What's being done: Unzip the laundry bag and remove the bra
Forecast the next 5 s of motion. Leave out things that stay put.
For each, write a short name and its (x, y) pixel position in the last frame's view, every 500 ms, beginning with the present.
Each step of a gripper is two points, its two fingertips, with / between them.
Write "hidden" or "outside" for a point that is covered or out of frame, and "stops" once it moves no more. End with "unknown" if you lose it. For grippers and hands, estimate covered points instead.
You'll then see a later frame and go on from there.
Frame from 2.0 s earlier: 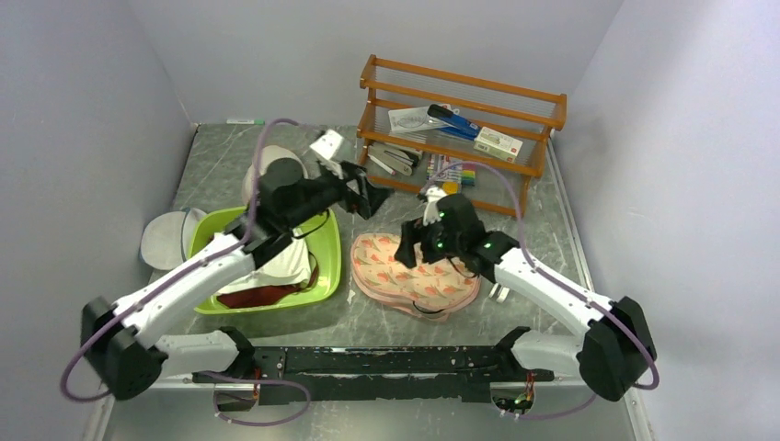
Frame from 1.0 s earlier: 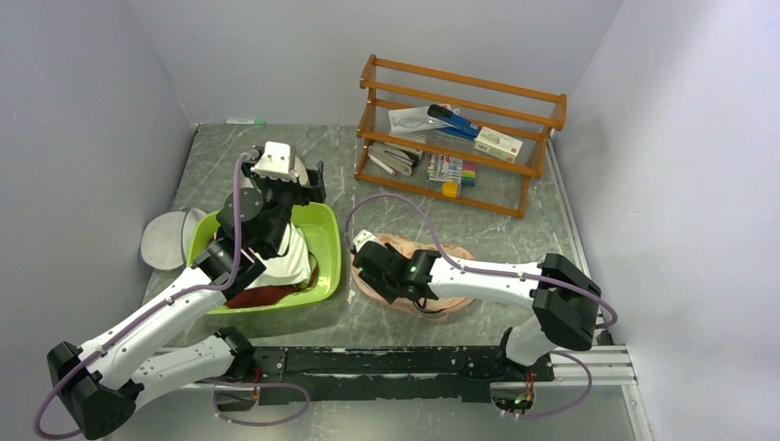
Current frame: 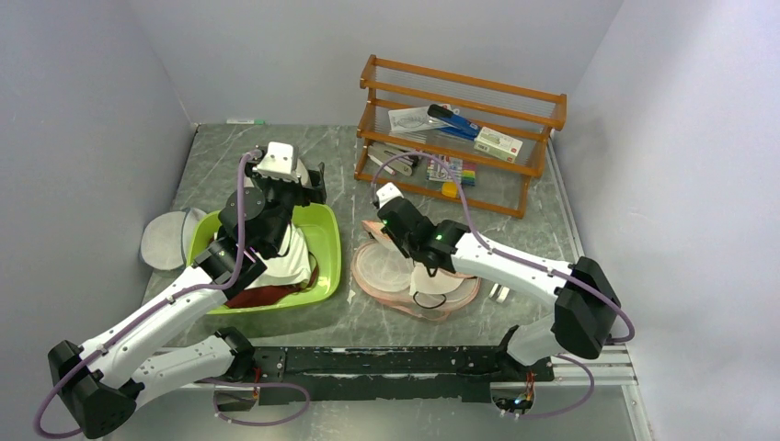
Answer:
pink patterned mesh laundry bag: (414, 270) (414, 273) (414, 275) (414, 275) (414, 275) (415, 273) (416, 265) (418, 252) stops
robot's left gripper: (281, 155)/(322, 163) (281, 155)/(322, 163) (281, 156)/(322, 164) (283, 157)/(323, 165) (284, 157)/(324, 166) (284, 157)/(324, 166) (284, 157)/(325, 167) (293, 158)/(332, 170) (331, 167)/(363, 185) (400, 234)/(418, 249) (414, 271)/(435, 280)
robot's right gripper: (406, 237)/(408, 236) (394, 252)/(396, 250) (391, 283)/(403, 268) (400, 290)/(413, 271) (409, 280)/(415, 272) (412, 269)/(419, 262) (436, 216)/(449, 210) (424, 199)/(460, 190) (422, 210)/(459, 202) (449, 189)/(491, 190) (453, 192)/(495, 193)

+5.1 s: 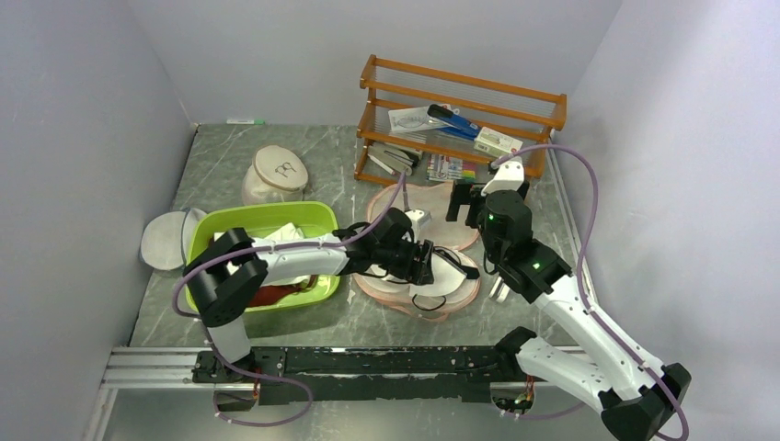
white bra with black straps: (419, 269) (421, 266) (425, 239) (398, 167) (340, 171) (300, 205) (282, 233) (291, 252) (294, 258) stops
robot's left gripper: (412, 272)/(433, 281) (418, 280)/(424, 282) (425, 227)/(425, 227) (376, 152)/(376, 152) (313, 150)/(313, 150) (276, 198)/(276, 198) (253, 222)/(253, 222) (276, 270)/(276, 270) (266, 281)/(298, 264) (265, 218)/(299, 206) (295, 161)/(333, 164)
robot's right gripper: (453, 192)/(495, 193) (453, 193)/(495, 194) (471, 186)/(514, 190) (472, 185)/(514, 189) (463, 185)/(505, 187) (453, 185)/(495, 185) (447, 186)/(488, 185) (445, 187)/(486, 186) (437, 191)/(477, 188) (422, 204)/(459, 200) (418, 217)/(454, 215)

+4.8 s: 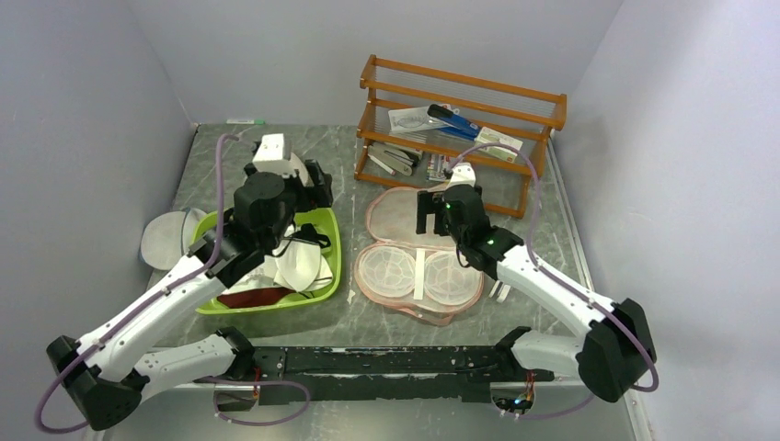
pink patterned mesh laundry bag: (420, 252) (420, 252) (420, 252) (420, 252) (420, 252) (420, 252) (418, 254) (416, 264) (416, 276) (415, 285) (414, 289)
robot's left gripper: (290, 176)/(328, 174) (286, 165)/(326, 172) (279, 163)/(320, 170) (280, 162)/(320, 170) (280, 162)/(320, 170) (280, 162)/(320, 170) (281, 163)/(321, 170) (284, 163)/(324, 171) stops
robot's right gripper: (419, 213)/(456, 210) (400, 196)/(434, 196) (416, 181)/(440, 197) (435, 182)/(451, 195) (435, 185)/(445, 195) (441, 188)/(443, 191) (443, 199)/(444, 200) (443, 236)/(444, 237) (440, 274)/(441, 275) (436, 291)/(439, 293) (405, 270)/(438, 273)

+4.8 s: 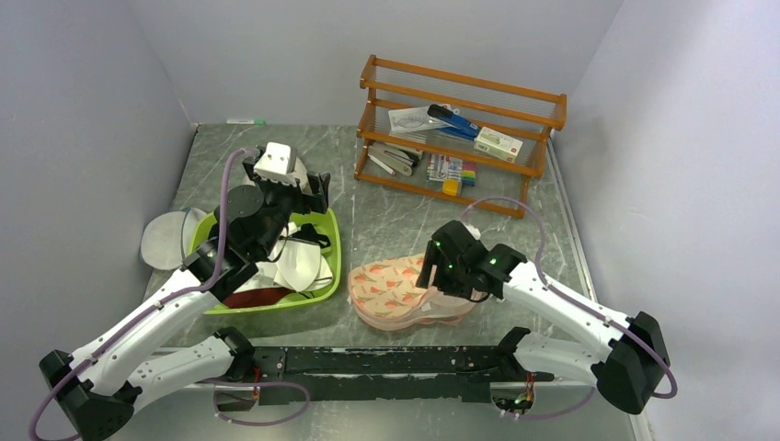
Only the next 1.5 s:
robot's left gripper: (288, 164)/(327, 173) (290, 165)/(329, 174) (284, 164)/(324, 172) (275, 160)/(313, 165)
robot's right gripper: (418, 283)/(445, 290) (404, 245)/(437, 245) (405, 264)/(431, 256) (425, 198)/(462, 199)

